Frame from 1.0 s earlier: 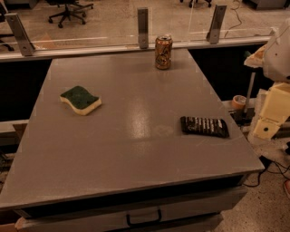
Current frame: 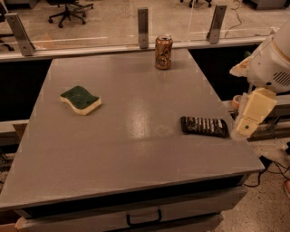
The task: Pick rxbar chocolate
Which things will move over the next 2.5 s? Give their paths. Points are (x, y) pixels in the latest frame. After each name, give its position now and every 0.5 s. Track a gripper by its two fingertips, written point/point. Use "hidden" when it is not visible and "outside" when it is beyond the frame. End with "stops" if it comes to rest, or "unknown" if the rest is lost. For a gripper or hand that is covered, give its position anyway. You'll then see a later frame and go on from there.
robot gripper: (231, 72)/(236, 137) (221, 85)/(223, 139) (211, 98)/(211, 141) (202, 109)/(202, 140) (200, 113)/(200, 133) (199, 114)/(199, 128)

